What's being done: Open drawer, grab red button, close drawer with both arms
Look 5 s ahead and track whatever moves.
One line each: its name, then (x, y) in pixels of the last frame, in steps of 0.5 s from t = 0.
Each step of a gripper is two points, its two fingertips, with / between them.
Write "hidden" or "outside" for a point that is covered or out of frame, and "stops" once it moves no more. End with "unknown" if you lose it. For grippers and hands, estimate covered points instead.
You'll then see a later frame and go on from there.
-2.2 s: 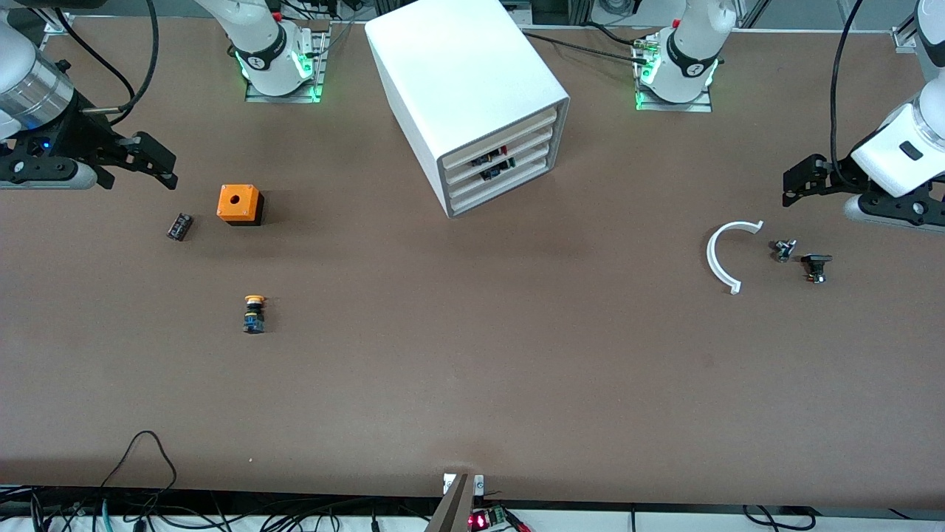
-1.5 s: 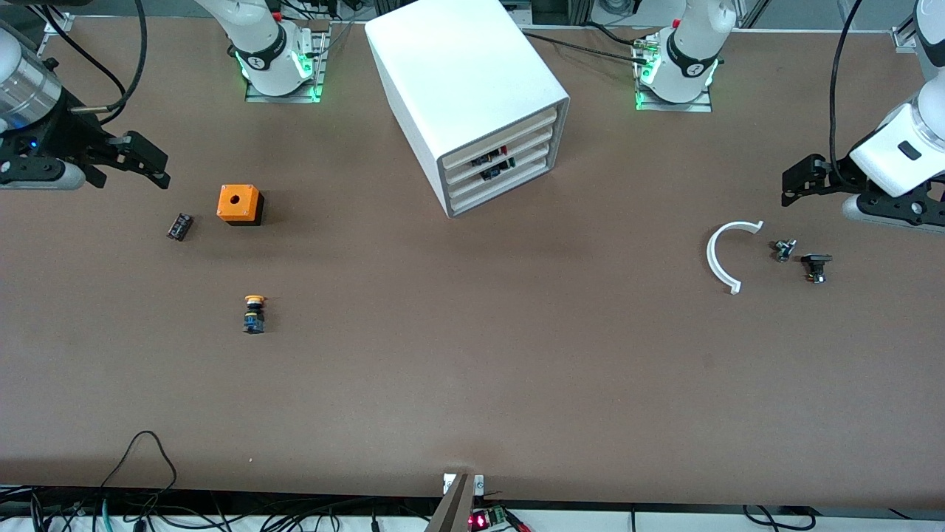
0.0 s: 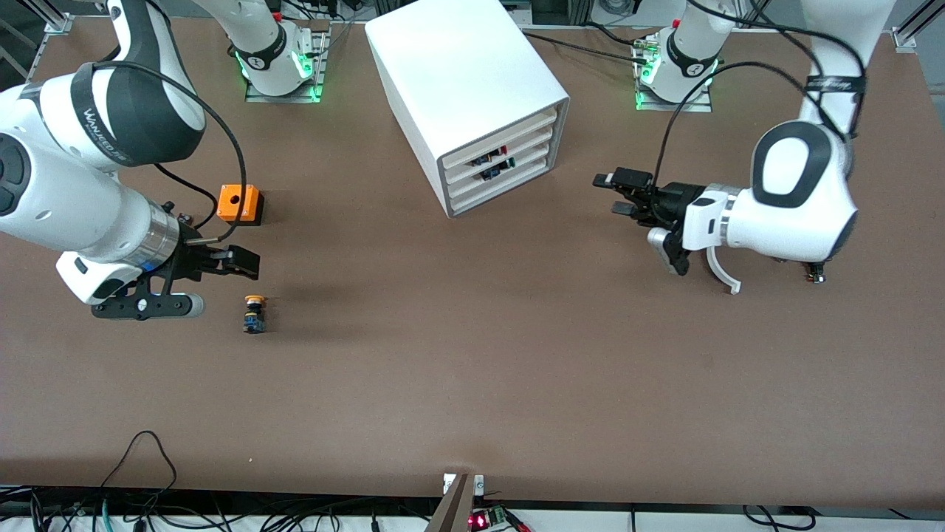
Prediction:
red push button: (489, 155) (489, 155) (489, 155) (489, 155) (489, 156) (498, 169) (517, 202) (521, 206) (521, 207) (512, 215) (499, 225)
white drawer: (484, 129) (484, 129) (484, 129) (484, 129) (485, 130) (493, 143) (512, 172) stops
robot's left gripper: (597, 180)/(614, 205) (568, 167)/(575, 188) (549, 152)/(553, 170) (536, 141)/(537, 156) (528, 141)/(528, 145) (539, 157)/(539, 161) (559, 195)/(560, 198) (571, 198)/(573, 212) (606, 196)/(614, 215) (663, 191)/(684, 214) (720, 187)/(760, 210)
robot's right gripper: (201, 275)/(254, 274) (248, 254)/(296, 269) (291, 236)/(333, 262) (327, 235)/(363, 268) (350, 234)/(384, 269) (396, 226)/(427, 263) (460, 201)/(489, 238) (494, 194)/(521, 228) (495, 189)/(521, 220) (504, 202)/(517, 217) (501, 210)/(513, 224)

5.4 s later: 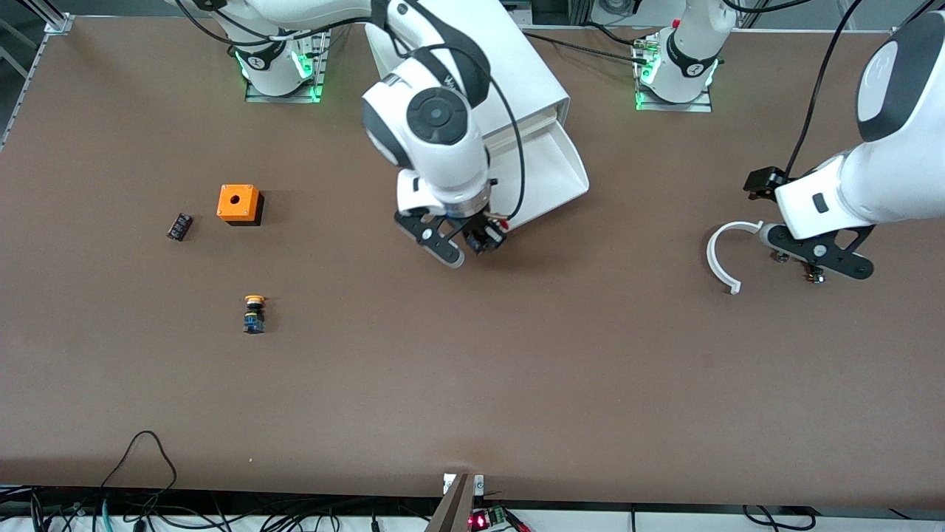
red push button: (489, 233) (402, 279) (323, 310) (315, 314) (306, 317) stops
white drawer: (515, 177) (515, 177) (515, 177) (515, 177) (515, 177) (514, 175) (510, 168) (503, 158) (495, 146) (487, 133) (484, 129)
robot's left gripper: (753, 194)/(808, 216) (724, 226)/(778, 237) (638, 271)/(684, 261) (564, 269)/(604, 253) (537, 244)/(574, 228) (527, 231)/(565, 215) (523, 228)/(559, 211) (508, 198)/(544, 183) (496, 181)/(533, 168) (492, 176)/(529, 162) (502, 179)/(541, 165)
robot's right gripper: (469, 235)/(484, 247) (378, 291)/(397, 296) (303, 326)/(322, 326) (280, 335)/(298, 333) (284, 329)/(301, 327) (260, 343)/(302, 338) (225, 344)/(273, 338) (183, 296)/(237, 292) (149, 253)/(203, 253) (127, 207)/(182, 214) (120, 198)/(177, 202)

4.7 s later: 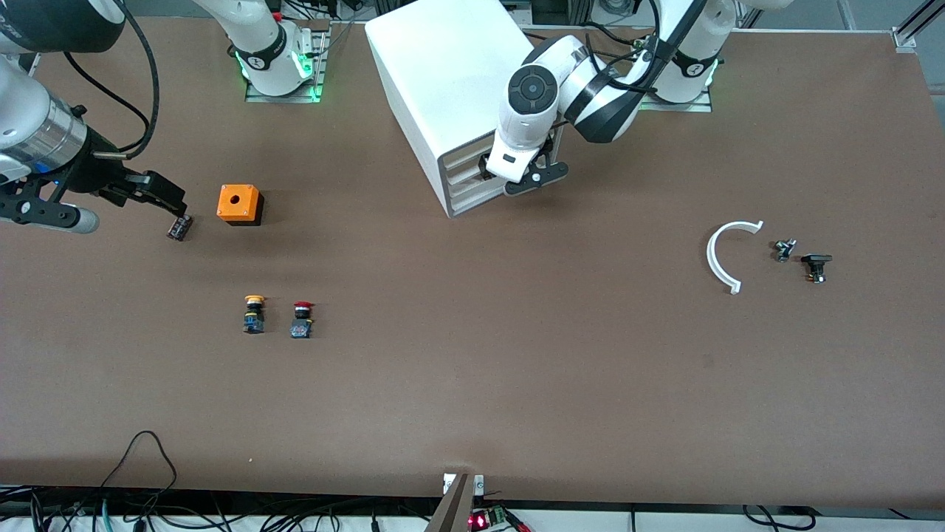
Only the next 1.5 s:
robot's left gripper: (494, 172)/(531, 158) (524, 187)/(566, 174) (634, 215)/(688, 214) (752, 217)/(813, 228)
robot's right gripper: (126, 202)/(180, 212) (116, 186)/(174, 188) (116, 174)/(174, 175) (116, 175)/(175, 176)

